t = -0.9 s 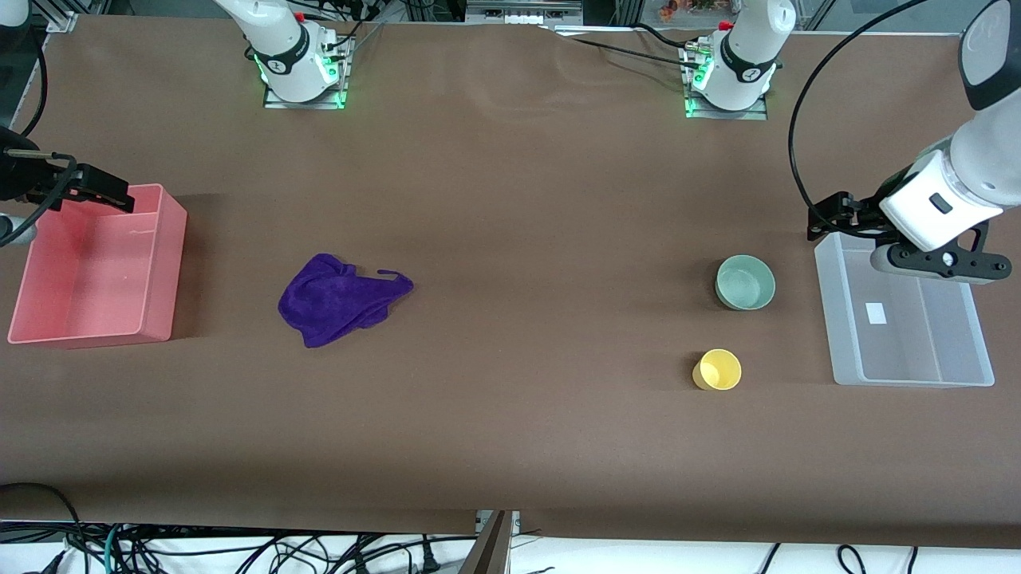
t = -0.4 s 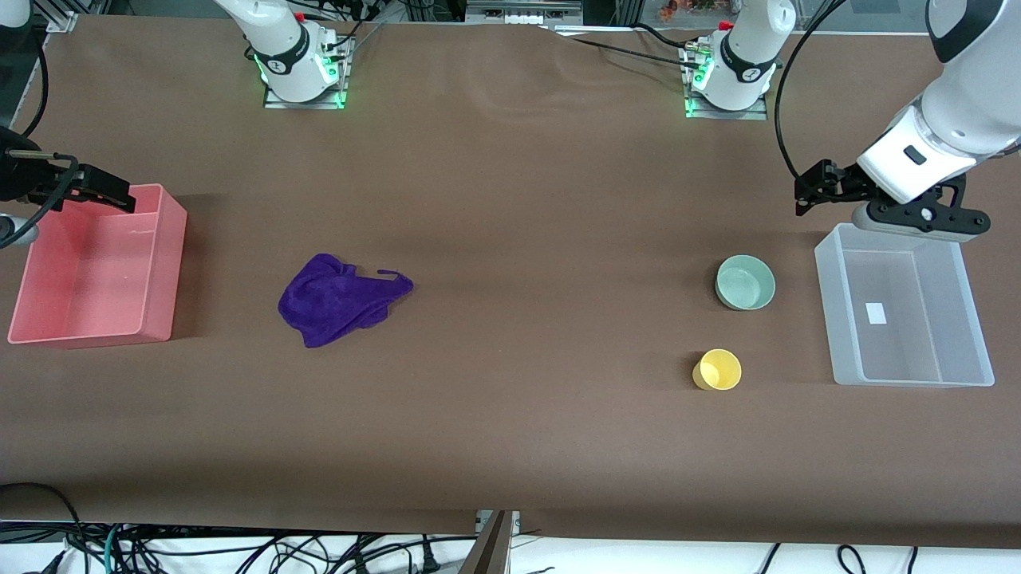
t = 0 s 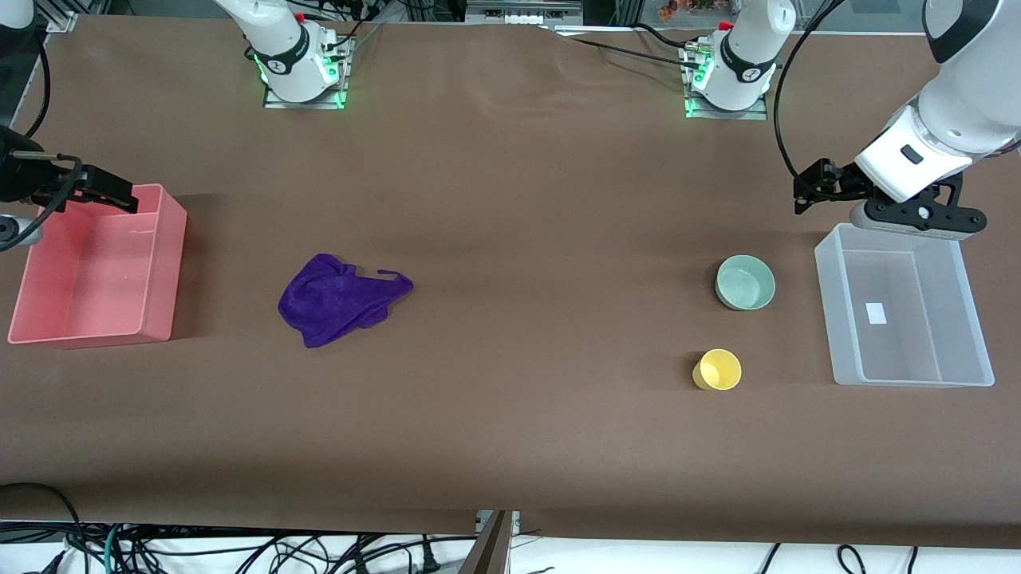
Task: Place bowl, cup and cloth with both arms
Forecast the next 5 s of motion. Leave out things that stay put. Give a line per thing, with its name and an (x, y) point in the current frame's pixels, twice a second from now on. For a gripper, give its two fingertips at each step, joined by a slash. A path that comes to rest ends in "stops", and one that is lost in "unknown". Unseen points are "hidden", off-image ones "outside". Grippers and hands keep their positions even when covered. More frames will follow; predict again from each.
purple cloth: (340, 300) (340, 300) (340, 300) (340, 300) (340, 300) (340, 300) (334, 300) (268, 281) (129, 243) (91, 233) (103, 248)
green bowl: (745, 282) (745, 282) (745, 282) (744, 282) (743, 282) (742, 282) (777, 284) (859, 278) (878, 289) stops
robot's left gripper: (799, 209)/(860, 217) (799, 202)/(859, 210) (774, 229)/(825, 244) (755, 277)/(793, 306) (744, 282)/(773, 311) (751, 300)/(758, 307) (795, 305)/(796, 307) (896, 294)/(898, 295) (891, 314)/(893, 316) (894, 310)/(921, 335) (805, 304)/(850, 333)
robot's right gripper: (66, 206)/(132, 207) (99, 222)/(162, 221) (180, 269)/(233, 269) (263, 280)/(307, 287) (326, 278)/(359, 302) (344, 284)/(370, 312) (357, 288)/(368, 300) (289, 280)/(293, 282) (89, 227)/(94, 227) (61, 221)/(65, 221) (73, 235)/(78, 235)

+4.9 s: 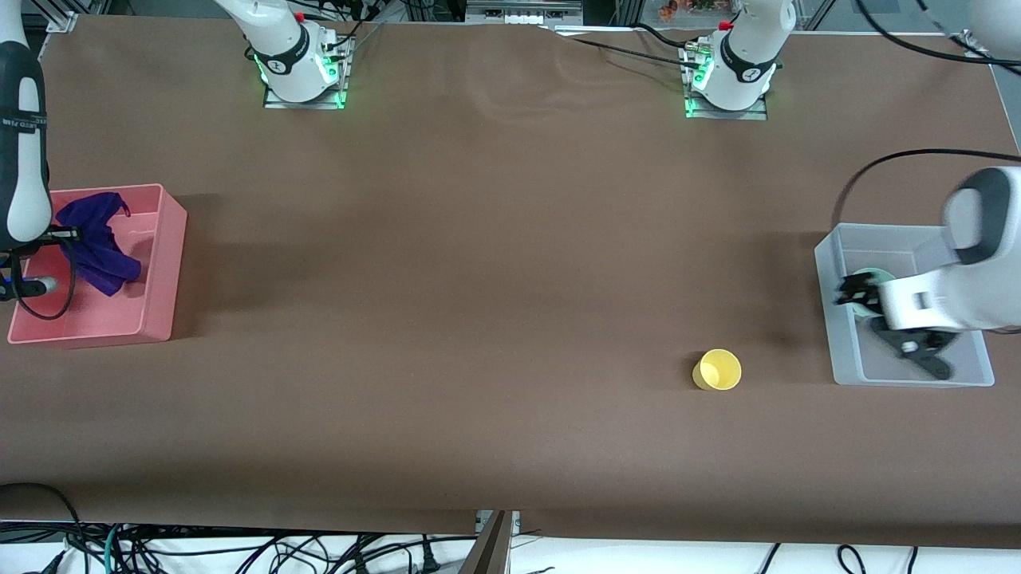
purple cloth: (99, 244) (119, 261) stops
yellow cup: (716, 370) (716, 370) (713, 370) (716, 366) (792, 323) (875, 287) (892, 285) (888, 288) stops
robot's left gripper: (841, 301)/(886, 332) (730, 340)/(774, 360) (708, 361)/(740, 372) (725, 372)/(727, 373) (783, 325)/(785, 326) (911, 288)/(913, 289) (900, 296)/(904, 298) (894, 281)/(928, 302) (887, 240)/(943, 260) (875, 221)/(936, 237) (835, 207)/(898, 212)
robot's right gripper: (73, 233)/(77, 232) (67, 241)/(87, 239) (35, 248)/(93, 244) (96, 248)/(158, 239) (38, 246)/(111, 239) (38, 211)/(107, 214) (53, 206)/(120, 209) stops

